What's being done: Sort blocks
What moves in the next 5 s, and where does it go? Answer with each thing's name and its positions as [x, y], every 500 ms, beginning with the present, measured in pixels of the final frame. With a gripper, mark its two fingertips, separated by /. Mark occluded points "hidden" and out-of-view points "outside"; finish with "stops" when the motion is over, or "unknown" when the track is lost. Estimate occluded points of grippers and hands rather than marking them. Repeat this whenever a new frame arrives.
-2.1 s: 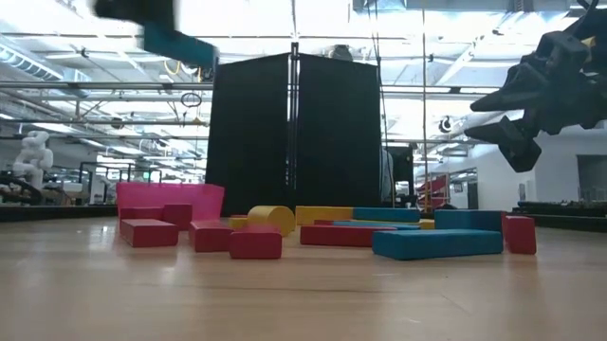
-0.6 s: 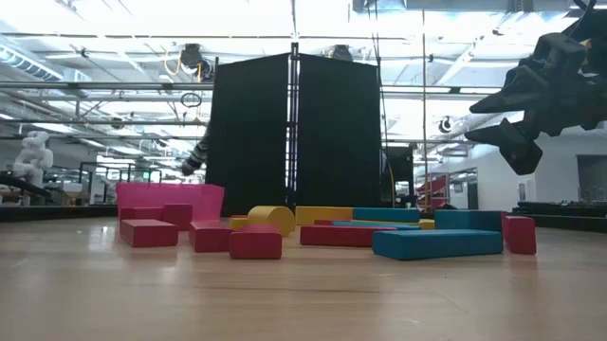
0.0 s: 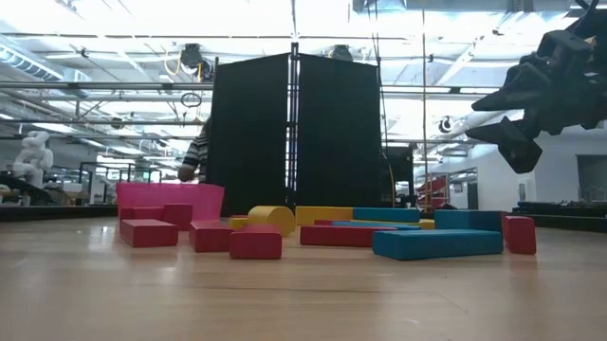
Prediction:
blue rectangular block: [469, 225] [469, 225] [469, 225] [469, 224] [469, 224] [457, 211] [436, 191] [415, 170] hidden hidden hidden
robot's right gripper: [471, 110]/[465, 134] [462, 13]/[451, 40] [435, 70]/[422, 91] [462, 170]/[479, 186] [448, 203]/[476, 214] [442, 208]/[473, 216] [432, 239]/[459, 245] [446, 231]/[459, 236] [308, 16]/[317, 30] outside outside

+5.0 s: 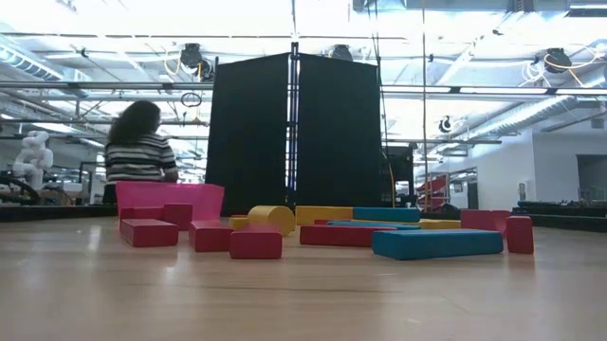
robot's right gripper: outside outside outside outside outside outside outside [478, 9]/[474, 59] [494, 104]/[488, 130] [482, 109]/[481, 133] [391, 84]/[403, 118]

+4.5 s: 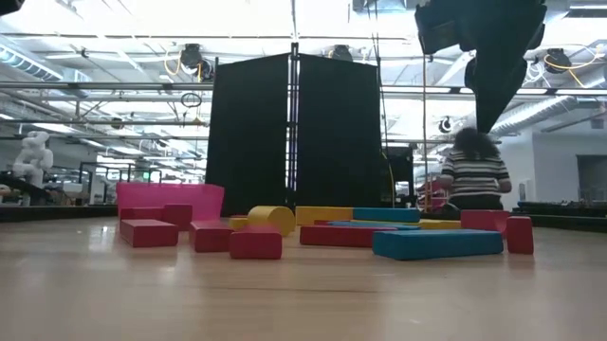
blue rectangular block: [386, 217] [386, 217] [386, 217] [386, 217] [387, 217] [389, 217] [390, 217] [390, 217] [390, 217] [389, 215] [372, 181]
robot's left gripper: outside outside [63, 23]/outside [81, 25]/outside [91, 31]/outside [112, 41]/outside [121, 44]/outside [123, 44]/outside [125, 43]/outside [127, 43]/outside [143, 37]/outside
robot's right gripper: [482, 109]/[481, 133] [391, 84]/[403, 118] [387, 146]/[404, 157] [383, 209]/[400, 208] [389, 209]/[396, 209] [393, 205]/[393, 205] [392, 177]/[393, 178] [396, 188]/[400, 197] [393, 215]/[397, 217] [395, 222]/[397, 222] [377, 189]/[380, 191]

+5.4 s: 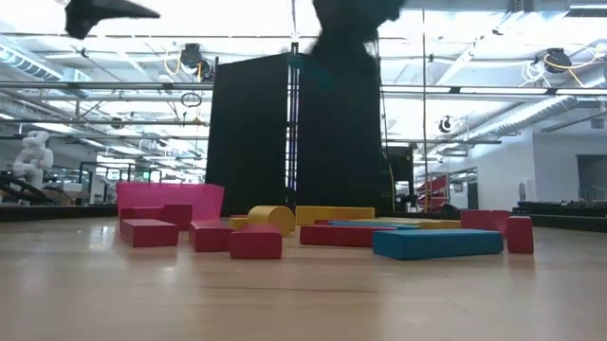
robot's left gripper: [162, 14]/outside outside outside outside outside outside outside outside outside outside outside
robot's right gripper: [302, 62]/[306, 70] outside outside outside outside outside outside outside outside outside outside

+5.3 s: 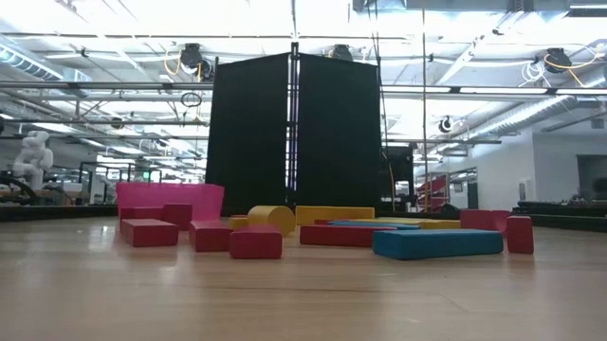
robot's right gripper: outside outside outside outside outside outside/[397, 4] outside/[423, 14] outside/[417, 15] outside/[415, 14] outside [418, 71]/[380, 101]

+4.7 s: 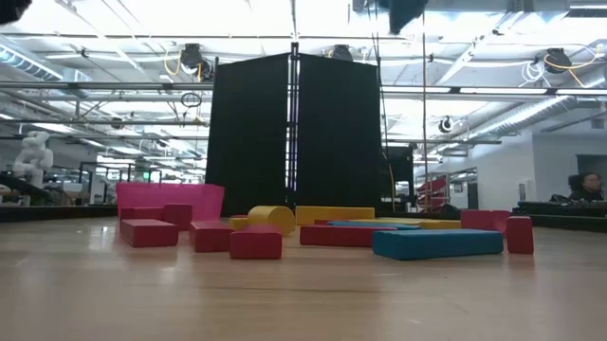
blue rectangular block: [437, 243] [437, 243] [437, 243] [437, 243] [432, 242] [432, 242] [329, 87] hidden hidden hidden hidden
robot's left gripper: outside [50, 17]/outside [72, 13]/outside [86, 13]/outside [101, 21]/outside [117, 22]/outside [139, 20]/outside outside outside outside outside
robot's right gripper: outside/[393, 36] [417, 66]/[372, 110] [511, 182]/[446, 205] [479, 239]/[419, 240] [456, 285]/[431, 274] [435, 253]/[420, 249] [324, 89]/[325, 93] outside outside outside outside

